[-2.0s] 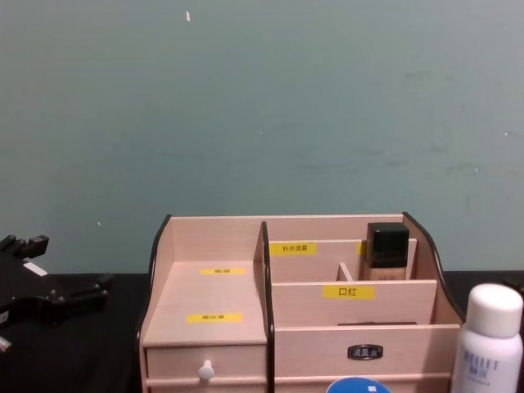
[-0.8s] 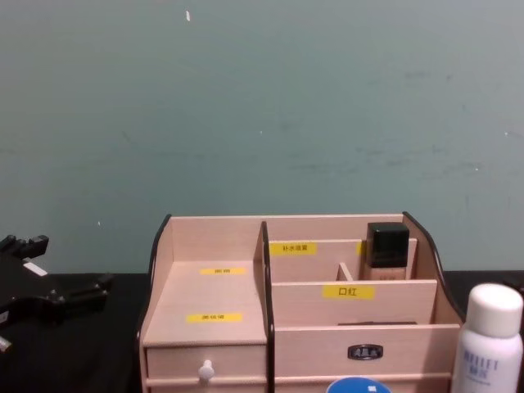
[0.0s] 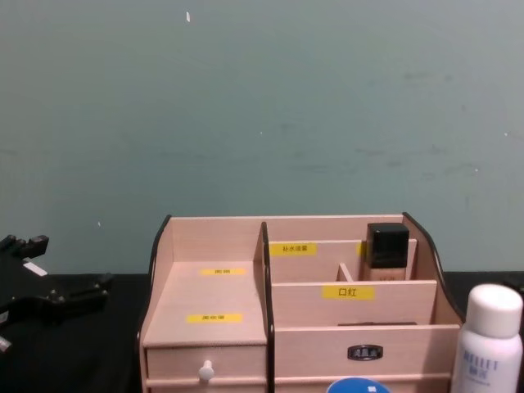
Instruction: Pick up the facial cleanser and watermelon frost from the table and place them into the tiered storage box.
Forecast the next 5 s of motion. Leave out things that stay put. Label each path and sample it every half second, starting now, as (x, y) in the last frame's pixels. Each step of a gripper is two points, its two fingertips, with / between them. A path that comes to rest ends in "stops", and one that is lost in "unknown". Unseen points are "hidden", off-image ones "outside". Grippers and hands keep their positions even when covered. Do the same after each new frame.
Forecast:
robot's right gripper: (512, 286)/outside outside outside (515, 288)/outside (499, 371)/outside (475, 376)/outside (453, 365)/(506, 328) (440, 366)/(492, 330) (445, 362)/(487, 332) (451, 357)/(482, 335) (451, 357)/(482, 335)

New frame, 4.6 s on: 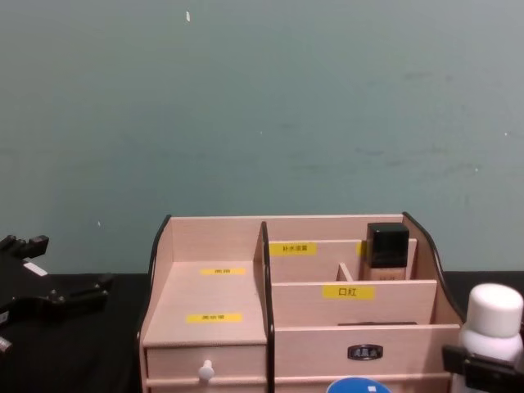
white spray bottle: (486, 372) (483, 364) (462, 329) (417, 255) (364, 205) (344, 196) (327, 192) (322, 203) (318, 214) (313, 225) (307, 234)
robot's right gripper: (451, 357)/(482, 335) (451, 355)/(482, 334) (433, 318)/(463, 297) (382, 232)/(412, 211) (331, 183)/(361, 166) (312, 169)/(341, 155) (301, 170)/(330, 158) (295, 171)/(323, 160) (291, 189)/(319, 177) (287, 212)/(314, 199) (285, 231)/(312, 218)

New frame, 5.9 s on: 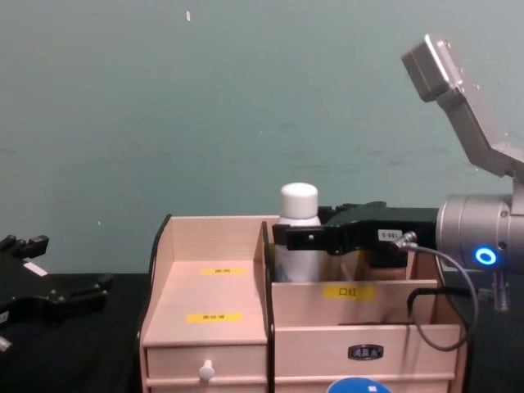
robot's right gripper: (279, 233)/(317, 215) (280, 228)/(326, 205) (318, 201)/(364, 174) (341, 256)/(392, 224) (368, 369)/(424, 327) outside/(427, 381) outside/(412, 391) outside/(395, 391) outside/(393, 391) outside/(391, 390) outside/(388, 390)

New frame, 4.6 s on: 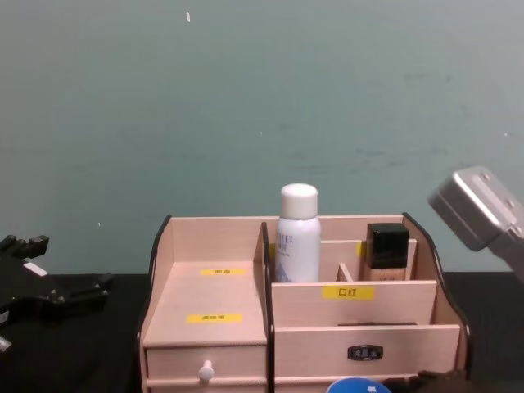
clear jar with blue lid: (355, 391) (355, 391) (354, 391) (354, 391) (354, 391) (354, 391) (350, 391) (338, 389) (316, 368) (276, 329) (235, 294)
robot's right gripper: outside/(390, 391) outside/(388, 390) outside outside outside outside outside outside/(362, 369) (300, 364)/(343, 330) (247, 319)/(291, 287) (216, 287)/(259, 260)

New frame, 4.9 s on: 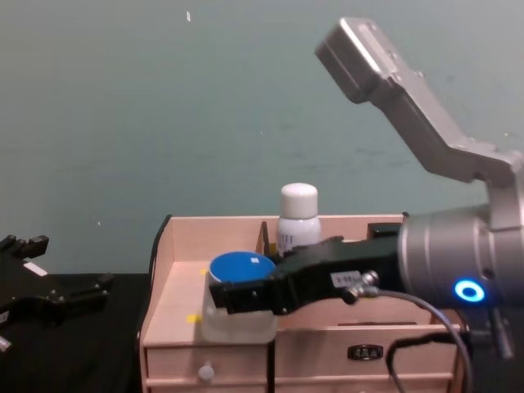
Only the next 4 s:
clear jar with blue lid: (240, 298) (221, 281) (219, 276) (217, 279) (217, 282) stops
robot's right gripper: (221, 293)/(264, 266) (201, 275)/(243, 251) (203, 267)/(244, 245) (200, 274)/(240, 253) (198, 275)/(242, 253) (192, 245)/(250, 217) (249, 186)/(311, 157) (424, 153)/(494, 128) (500, 208)/outside

